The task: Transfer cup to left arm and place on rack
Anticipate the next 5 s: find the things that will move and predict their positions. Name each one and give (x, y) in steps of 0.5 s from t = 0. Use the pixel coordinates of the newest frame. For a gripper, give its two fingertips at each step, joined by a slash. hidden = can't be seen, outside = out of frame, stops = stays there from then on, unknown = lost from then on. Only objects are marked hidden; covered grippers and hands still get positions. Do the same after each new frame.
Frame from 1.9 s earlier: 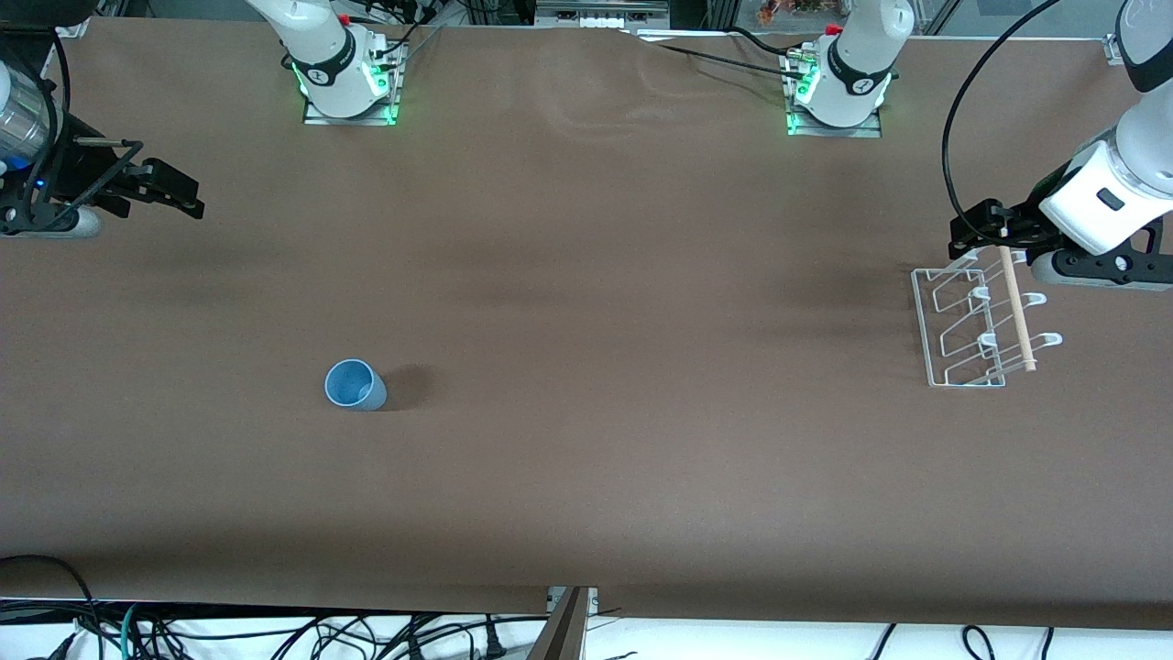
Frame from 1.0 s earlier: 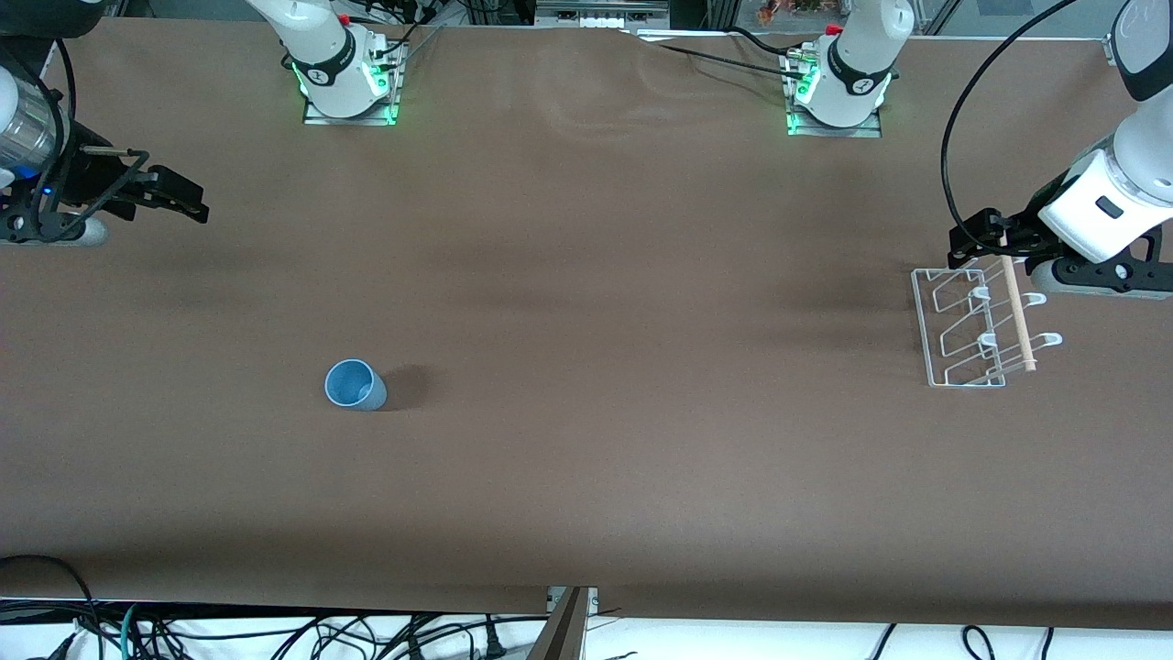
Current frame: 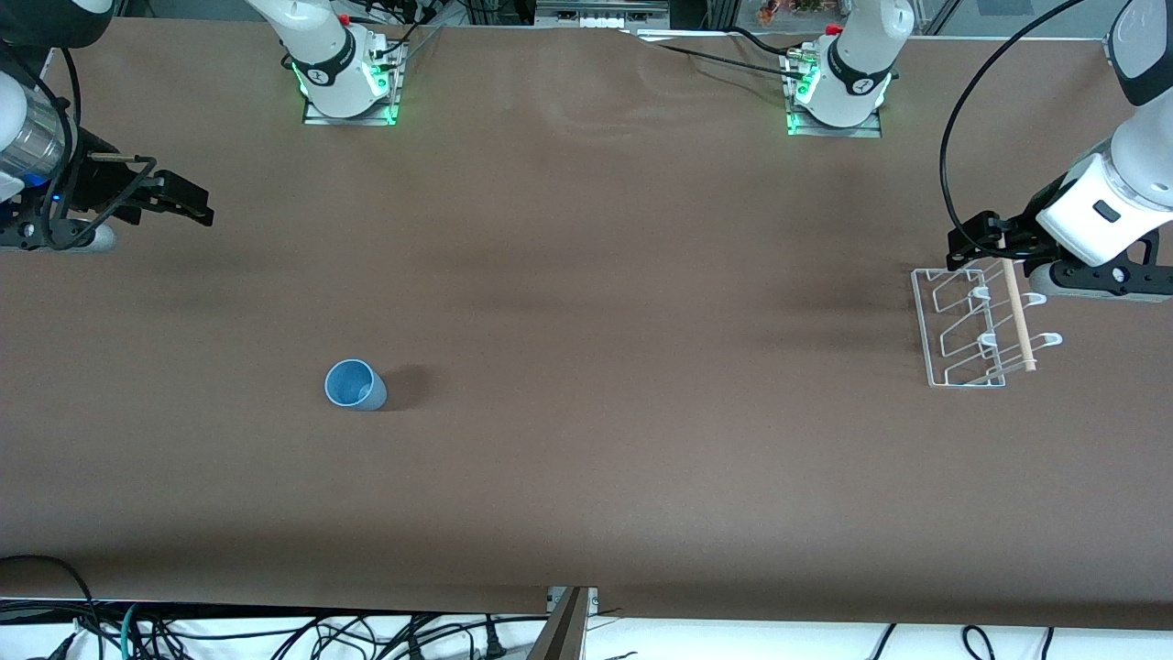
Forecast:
blue plastic cup: (356, 385) (356, 385) (356, 385) (356, 385) (356, 385) (356, 385) (356, 385) (358, 385) (419, 375) (480, 365) (572, 313)
robot's left gripper: (951, 264)/(1021, 269) (950, 268)/(1020, 274) (946, 284)/(1015, 289) (945, 286)/(1015, 292) (948, 287)/(1018, 292) (952, 285)/(1021, 290) (951, 285)/(1021, 290) (950, 285)/(1019, 290) (950, 284)/(1019, 289) (957, 256)/(1027, 261) (903, 250)/(961, 265)
robot's right gripper: (141, 218)/(207, 219) (144, 220)/(210, 221) (164, 231)/(228, 231) (220, 281)/(279, 279) (272, 344)/(326, 339) (291, 378)/(342, 372) (298, 385)/(348, 380) (319, 391)/(354, 387) (341, 389)/(344, 389) (420, 374)/(422, 374) (549, 311)/(551, 312)

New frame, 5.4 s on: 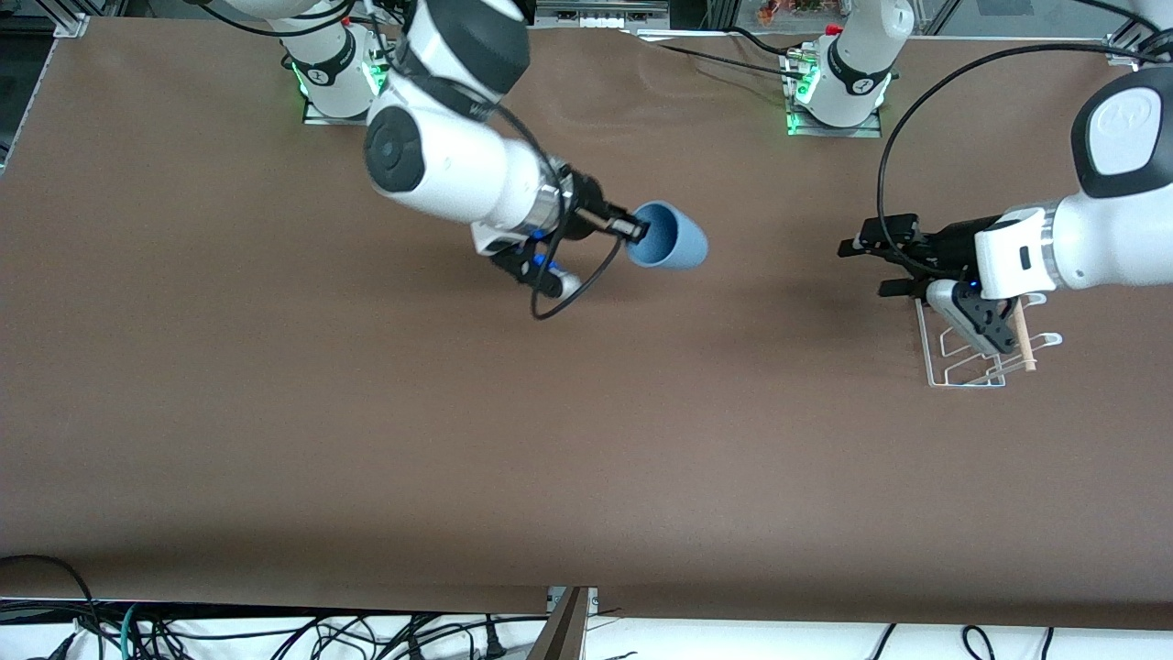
blue plastic cup: (667, 236) (707, 206) (711, 202) (719, 197) (731, 194) (742, 191) (802, 218) (902, 256) (1024, 264) (1031, 268) (1014, 264)
robot's left gripper: (841, 249)/(878, 286) (812, 226)/(821, 290) (757, 170)/(752, 242) (719, 164)/(718, 233) (720, 173)/(716, 228) (735, 172)/(731, 226) (808, 196)/(811, 248) (922, 230)/(938, 279) (1022, 240)/(1048, 284) (1022, 251)/(1050, 291) (1004, 247)/(1031, 282)
robot's right gripper: (640, 230)/(642, 231) (683, 198)/(685, 199) (686, 195)/(689, 196) (693, 188)/(695, 190) (693, 183)/(705, 188) (655, 151)/(708, 170) (508, 186)/(559, 210) (325, 175)/(386, 200) (174, 225)/(236, 245) (160, 215)/(226, 213) (121, 230)/(185, 223)

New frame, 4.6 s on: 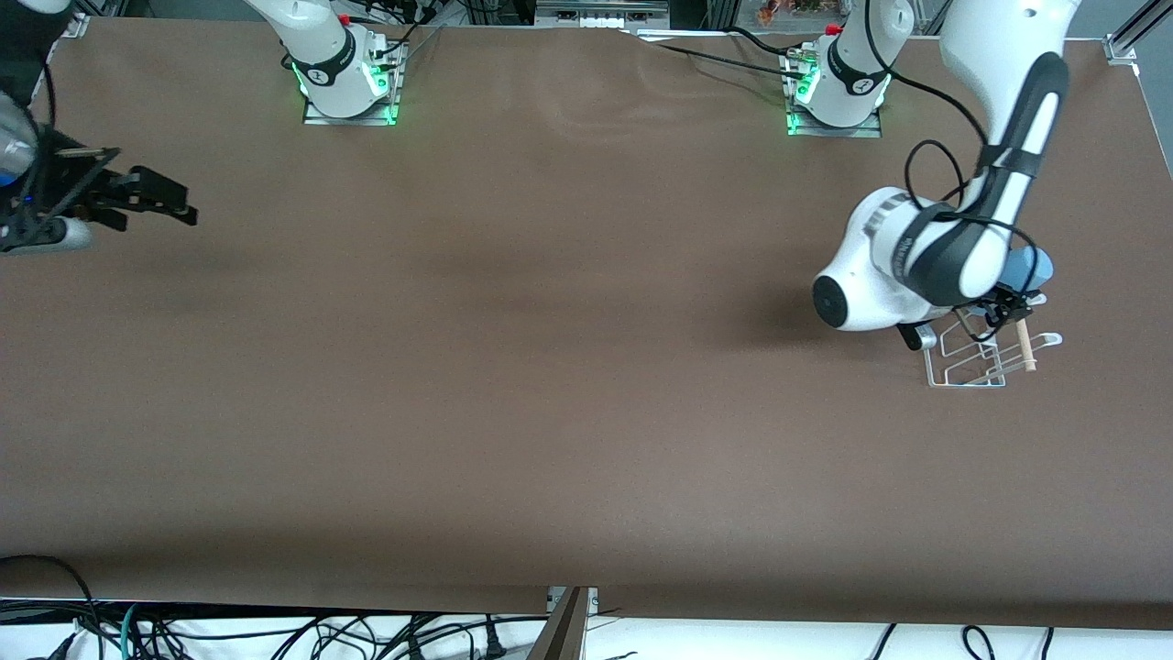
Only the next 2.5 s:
robot's left gripper: (1011, 253)/(1037, 292) (1007, 247)/(1033, 282) (996, 252)/(1022, 283) (993, 256)/(1030, 292) (963, 261)/(1027, 281) (919, 288)/(992, 293)

